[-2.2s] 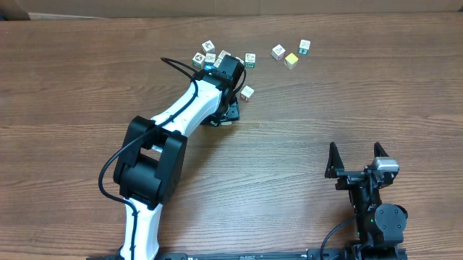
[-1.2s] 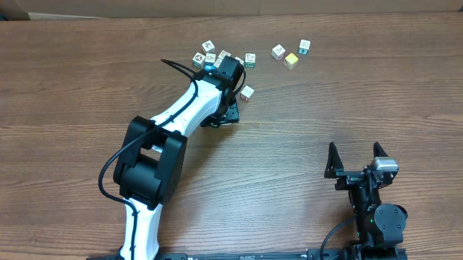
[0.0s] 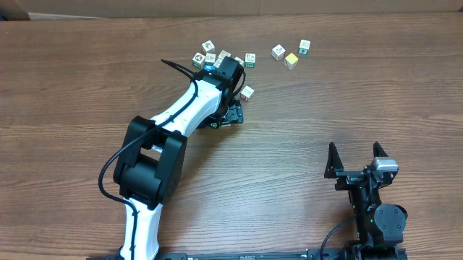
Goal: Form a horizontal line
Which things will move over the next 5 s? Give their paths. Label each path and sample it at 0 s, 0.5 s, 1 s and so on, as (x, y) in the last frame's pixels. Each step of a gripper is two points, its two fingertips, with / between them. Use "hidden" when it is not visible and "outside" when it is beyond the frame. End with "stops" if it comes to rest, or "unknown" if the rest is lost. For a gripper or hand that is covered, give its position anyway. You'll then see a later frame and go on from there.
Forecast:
robot's left gripper: (204, 123)/(233, 119) (204, 99)/(236, 94) (159, 86)/(189, 75) (148, 87)/(178, 74) stops
robot's right gripper: (334, 144)/(373, 143) (334, 144)/(373, 143) (334, 144)/(373, 143) (334, 144)/(373, 143) (334, 145)/(373, 143) (329, 145)/(361, 145) (340, 128)/(371, 129) (312, 101)/(340, 115) (288, 111)/(295, 115) (258, 88)/(290, 101) (237, 96)/(270, 104)

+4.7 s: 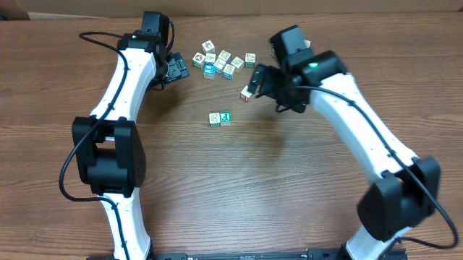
white block with red side: (247, 93) hidden hidden hidden hidden hidden hidden (255, 118) (254, 122) stops
robot's right gripper: (251, 89)/(284, 101) (238, 100)/(270, 108) (233, 91)/(263, 100) (238, 89)/(260, 98) (244, 90)/(257, 96) (250, 93)/(256, 94) (261, 107)/(268, 108) (254, 116)/(263, 117) (250, 114)/(268, 116) (274, 111)/(295, 116) (278, 125)/(278, 125)

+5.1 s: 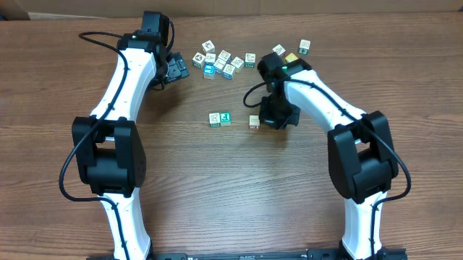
white block with red side: (254, 122) (254, 122) (250, 122) (245, 121) (241, 121) (238, 121) (238, 121) (238, 121) hidden hidden hidden
robot's right gripper: (274, 127)/(274, 127) (264, 125)/(264, 125) (260, 123)/(261, 123) (254, 122)/(255, 122) (250, 120)/(250, 120) (248, 119)/(248, 119) (251, 124)/(254, 125) (250, 134)/(250, 134) (240, 136)/(240, 136) (245, 132)/(245, 132) (246, 135)/(246, 135)

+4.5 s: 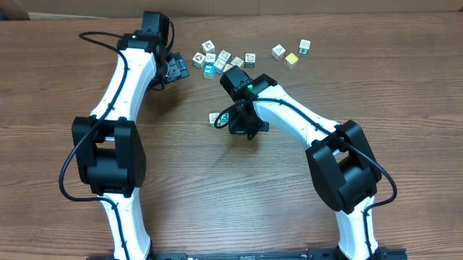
robot's right gripper: (245, 132)/(245, 132) (246, 135)/(246, 135) (244, 132)/(244, 132) (242, 129)/(242, 129) (258, 130)/(258, 130) (260, 116)/(260, 116) (258, 116)/(258, 116) (249, 119)/(249, 119) stops

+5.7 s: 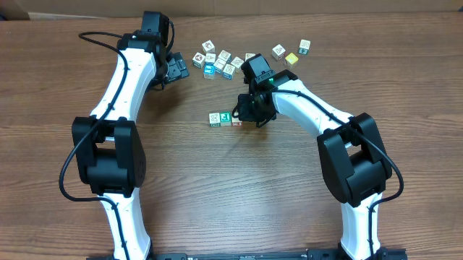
robot's right gripper: (246, 117)/(246, 117) (246, 117)/(246, 117) (245, 118)/(245, 118) (244, 118)/(244, 118) (247, 118)/(247, 118) (258, 131)/(258, 131) (245, 138)/(245, 138) (243, 134)/(243, 134) (241, 131)/(241, 131) stops

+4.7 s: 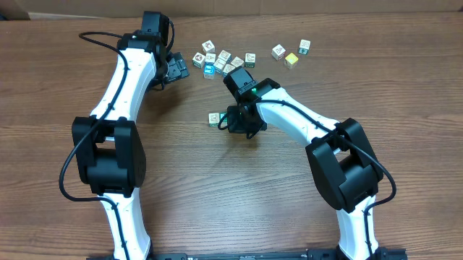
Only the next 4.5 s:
robot's right gripper: (240, 129)/(240, 129) (239, 129)/(239, 129) (239, 129)/(239, 129) (236, 130)/(236, 130) (235, 129)/(235, 129) (235, 128)/(235, 128) (236, 129)/(236, 129) (237, 131)/(237, 131) (260, 127)/(260, 127) (262, 120)/(268, 120)

